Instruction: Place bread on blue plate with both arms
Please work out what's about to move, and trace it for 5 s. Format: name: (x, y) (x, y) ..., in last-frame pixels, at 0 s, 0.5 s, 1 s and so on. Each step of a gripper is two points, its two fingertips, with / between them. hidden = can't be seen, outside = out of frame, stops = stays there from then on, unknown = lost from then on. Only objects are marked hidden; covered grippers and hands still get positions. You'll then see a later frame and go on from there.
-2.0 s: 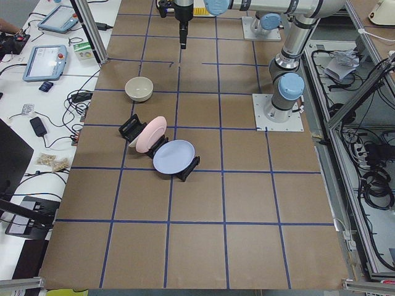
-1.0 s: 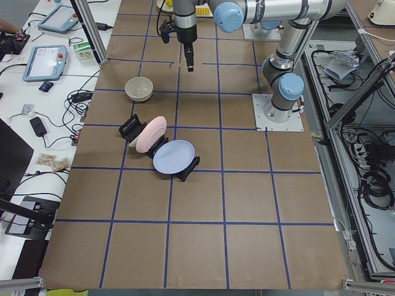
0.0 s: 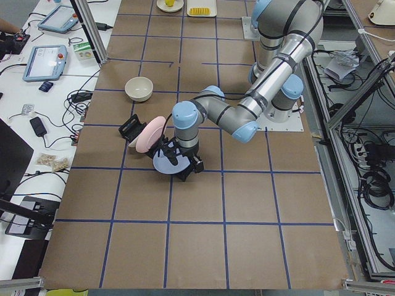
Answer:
blue plate: (174, 157) (174, 157) (174, 158) (175, 158) (180, 151) (185, 142) (189, 131) (188, 102) (186, 73) (187, 60) (190, 58)
yellow ridged bread: (200, 11) (200, 11) (200, 11) (200, 11) (200, 11) (200, 11) (200, 11) hidden hidden hidden (184, 4)
left gripper: (197, 173)/(200, 166) (195, 173)/(198, 167) (193, 173)/(195, 169) (191, 173)/(193, 171) (194, 164)/(196, 163) (198, 156)/(199, 154) (200, 144)/(202, 142) (195, 115)/(197, 114) (190, 87)/(191, 85) (192, 73)/(193, 72) (196, 70)/(196, 68)

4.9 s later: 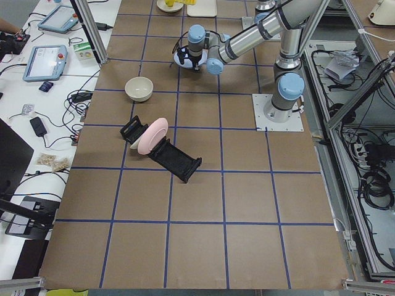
yellow ridged bread: (185, 1) (181, 16) (182, 30) (184, 45) (186, 55) (186, 58) (187, 61) stops
left gripper: (196, 70)/(197, 68) (193, 71)/(194, 68) (188, 63)/(189, 59) (183, 53)/(183, 50) (181, 48)/(181, 44) (182, 50)/(182, 46) stops
right gripper: outside (177, 18)/(177, 15) (179, 31)/(179, 28) (182, 45)/(182, 42) (183, 53)/(183, 50) (184, 49)/(184, 46) (184, 45)/(184, 42) (184, 41)/(184, 38) (184, 38)/(184, 35) stops

